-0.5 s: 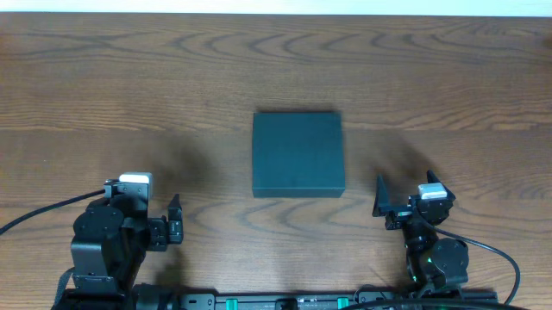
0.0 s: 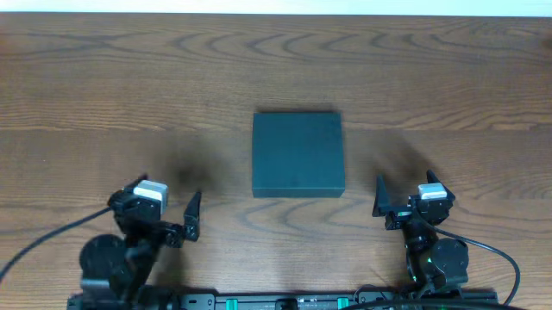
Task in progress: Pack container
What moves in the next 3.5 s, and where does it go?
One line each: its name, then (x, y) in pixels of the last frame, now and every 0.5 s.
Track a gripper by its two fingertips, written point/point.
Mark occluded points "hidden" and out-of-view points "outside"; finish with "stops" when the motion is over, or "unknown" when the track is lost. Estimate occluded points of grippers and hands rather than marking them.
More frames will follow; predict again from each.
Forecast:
robot's left gripper: (150, 175)/(199, 188) (146, 173)/(193, 179) (141, 174)/(188, 177) stops

